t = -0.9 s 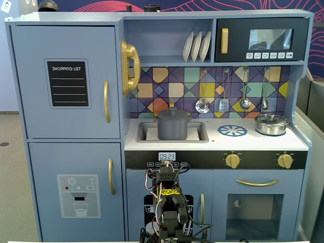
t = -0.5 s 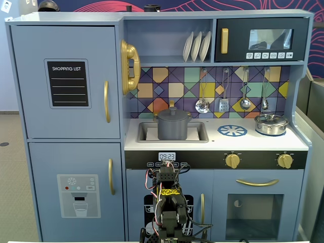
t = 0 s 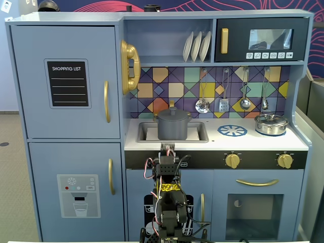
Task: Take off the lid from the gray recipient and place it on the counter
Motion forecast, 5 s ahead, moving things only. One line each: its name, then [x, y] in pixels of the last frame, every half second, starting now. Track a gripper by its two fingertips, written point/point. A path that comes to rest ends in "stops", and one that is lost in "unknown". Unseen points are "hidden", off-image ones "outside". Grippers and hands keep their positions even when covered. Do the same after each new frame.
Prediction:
gray pot lid: [173, 114] [173, 114] [173, 114] [173, 114] [173, 114] [173, 114] [177, 113] [198, 110] [217, 120] [229, 132] [226, 137]
black robot gripper: [166, 160]/[170, 160] [167, 129]/[171, 129] [166, 114]/[175, 114] [169, 111]/[183, 111] [169, 111]/[181, 111] [169, 111]/[178, 111] [174, 110]/[180, 110] [195, 106]/[201, 107] [214, 115]/[220, 117] [226, 127]/[232, 129] [224, 132]/[229, 134]

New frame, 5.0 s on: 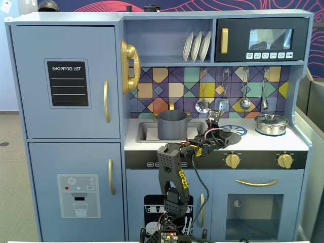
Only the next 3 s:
black robot gripper: [224, 132]/[229, 134] [222, 132]/[230, 134] [215, 127]/[224, 129] [208, 122]/[219, 124] [190, 140]/[198, 140] [169, 162]/[174, 162] [165, 173]/[169, 173]

